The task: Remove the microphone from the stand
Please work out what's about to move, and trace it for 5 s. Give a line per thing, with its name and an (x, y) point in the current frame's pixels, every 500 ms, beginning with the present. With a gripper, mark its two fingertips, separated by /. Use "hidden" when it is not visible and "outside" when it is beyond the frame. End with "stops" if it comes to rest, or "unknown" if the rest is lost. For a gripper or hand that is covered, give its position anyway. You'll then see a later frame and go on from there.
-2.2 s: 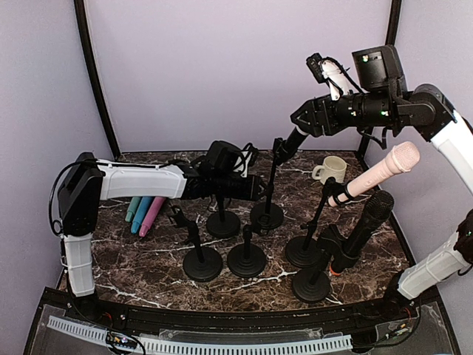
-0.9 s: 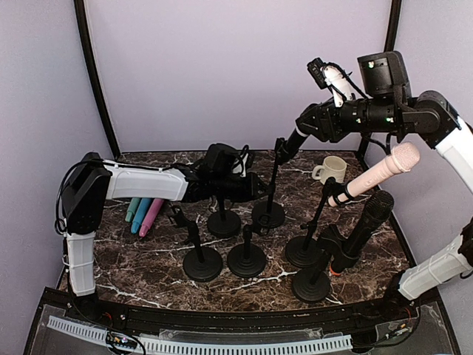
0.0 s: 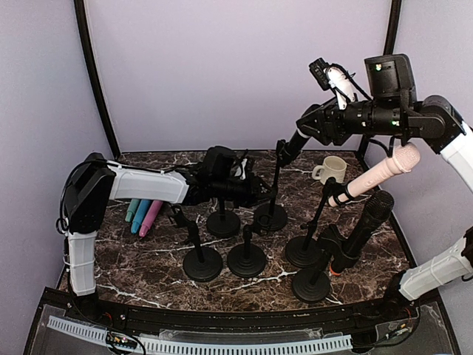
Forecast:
black microphone with white band: (300, 136) (302, 138) (302, 138) (303, 138) (304, 138) (305, 138) (305, 138) (305, 138) (306, 138) (308, 137) (310, 135)
robot's left gripper: (269, 198)/(275, 194) (261, 195)/(275, 192) (262, 188)/(276, 194) (263, 185)/(277, 198) (268, 192)/(281, 199) (268, 198)/(280, 196) (268, 197)/(277, 193) (269, 197)/(272, 195) (269, 197)/(271, 195) (269, 195)/(271, 193) (270, 193)/(272, 190)
robot's right gripper: (298, 124)/(312, 114) (302, 114)/(328, 101) (298, 122)/(326, 111) (298, 118)/(325, 109) (300, 123)/(323, 113) (304, 124)/(317, 117) (305, 124)/(318, 118) (304, 125)/(317, 118) (305, 127)/(318, 120) (307, 126)/(319, 118) (309, 122)/(321, 115)

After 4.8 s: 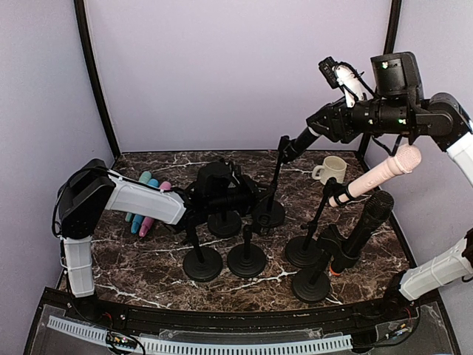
black microphone with white band: (310, 135) (311, 134) (310, 131) (304, 132) (304, 132) (310, 123) (312, 122) (319, 108) (316, 80) (262, 66) (238, 98)
tall black microphone stand: (273, 190) (273, 192) (274, 192) (272, 194) (273, 194) (278, 188) (278, 184) (270, 166) (261, 146) (220, 135) (200, 166)
robot's left gripper: (270, 193)/(272, 190) (270, 194)/(272, 191) (272, 194)/(273, 191) (270, 198)/(272, 195) (270, 199)/(272, 196) (274, 191)/(276, 189) (274, 183)/(276, 181) (267, 166)/(269, 163) (257, 144)/(258, 141) (216, 123)/(217, 120) (196, 168)/(197, 165)
robot's right gripper: (308, 122)/(320, 115) (306, 128)/(324, 118) (308, 126)/(324, 119) (302, 130)/(314, 124) (301, 131)/(313, 124) (308, 119)/(320, 113) (308, 108)/(324, 101) (322, 81)/(349, 77) (323, 75)/(350, 72) (311, 73)/(335, 70) (261, 81)/(292, 74)

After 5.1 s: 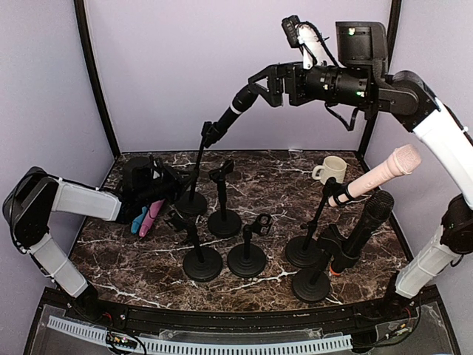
black microphone with white band: (234, 112) (212, 122) (207, 125) (207, 124) (208, 134) (209, 148) (216, 141) (228, 117) (243, 108) (260, 108) (268, 109)
tall black microphone stand: (197, 180) (189, 186) (185, 190) (180, 193) (177, 196) (176, 198) (186, 190) (205, 175) (223, 169) (240, 170) (247, 173)
robot's left gripper: (193, 176)/(194, 173) (186, 187)/(186, 185) (186, 193)/(186, 188) (176, 191)/(180, 181) (171, 195)/(175, 189) (173, 196)/(175, 193) (176, 189)/(177, 186) (202, 168)/(203, 165) (225, 163)/(226, 160) (240, 165)/(241, 162) (247, 168)/(248, 165)
robot's right gripper: (251, 82)/(283, 75) (229, 102)/(262, 92) (219, 111)/(252, 98) (273, 61)/(305, 60) (292, 71)/(321, 73) (306, 91)/(332, 94) (311, 110)/(334, 113) (296, 123)/(314, 123) (269, 129)/(283, 122) (256, 133)/(269, 121) (249, 137)/(265, 125)

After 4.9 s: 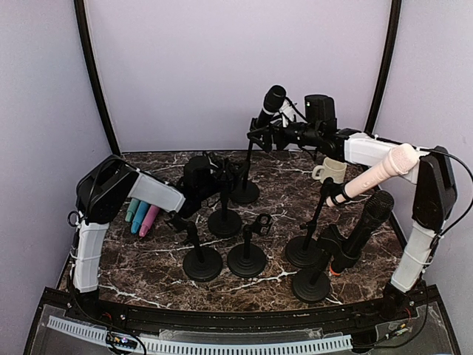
black microphone with white band: (269, 109) (265, 106) (271, 106) (275, 102) (279, 101) (283, 99) (289, 95) (293, 93) (297, 95) stops
tall black microphone stand: (247, 172) (250, 174) (259, 176) (264, 176) (266, 176) (269, 175) (282, 175) (287, 174) (288, 175) (290, 176) (292, 176)
robot's left gripper: (247, 167)/(247, 164) (250, 169)/(250, 166) (249, 172)/(250, 166) (240, 169)/(246, 161) (224, 158)/(234, 156) (229, 128)/(239, 133) (256, 142)/(265, 154) (263, 145)/(271, 157) (274, 162)/(282, 175) (271, 157)/(283, 171) (212, 145)/(240, 149)
robot's right gripper: (249, 136)/(266, 123) (252, 134)/(263, 129) (258, 136)/(269, 131) (264, 136)/(274, 131) (268, 137)/(277, 132) (270, 136)/(279, 132) (281, 132)/(291, 129) (285, 125)/(294, 123) (289, 133)/(298, 131) stops

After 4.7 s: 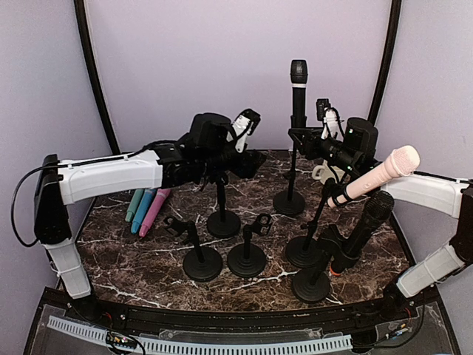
black microphone with white band: (299, 95) (300, 95) (299, 95) (295, 94) (291, 93) (286, 91) (280, 90) stops
tall black microphone stand: (291, 177) (292, 176) (291, 176) (289, 176) (287, 176) (280, 175) (274, 174) stops
short black microphone stand: (222, 205) (222, 205) (216, 197) (205, 184) (195, 171) stops
robot's left gripper: (245, 146)/(265, 157) (214, 162)/(241, 165) (215, 170)/(229, 171) (192, 148)/(205, 149) (189, 139)/(200, 140) (178, 114)/(200, 121) (245, 159)/(259, 179) (256, 169)/(266, 186) (262, 172)/(269, 184) (262, 168)/(268, 177) (263, 170)/(269, 179)
robot's right gripper: (291, 131)/(300, 129) (292, 131)/(301, 130) (292, 132)/(302, 130) (292, 132)/(302, 130) (286, 131)/(295, 129) (276, 126)/(284, 125) (274, 126)/(281, 124) stops

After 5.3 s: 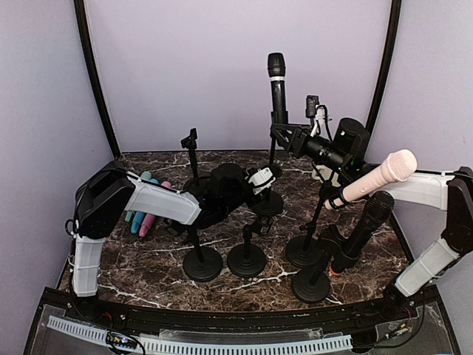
black microphone with white band: (278, 90) (278, 95) (280, 99) (283, 101) (280, 129) (277, 146) stops
tall black microphone stand: (271, 176) (271, 180) (272, 182) (272, 185) (272, 196) (271, 201) stops
robot's left gripper: (263, 171)/(269, 180) (263, 175)/(266, 179) (267, 183)/(269, 186) (267, 187)/(270, 189) (266, 190)/(269, 192) (266, 191)/(268, 193) (260, 192)/(269, 201) (261, 177)/(271, 188) (269, 175)/(274, 185) (269, 181)/(275, 190) (274, 180)/(278, 185)
robot's right gripper: (273, 127)/(280, 126) (273, 129)/(280, 128) (277, 137)/(284, 135) (278, 139)/(286, 137) (280, 136)/(296, 130) (281, 126)/(298, 118) (267, 131)/(283, 123) (265, 134)/(270, 130) stops

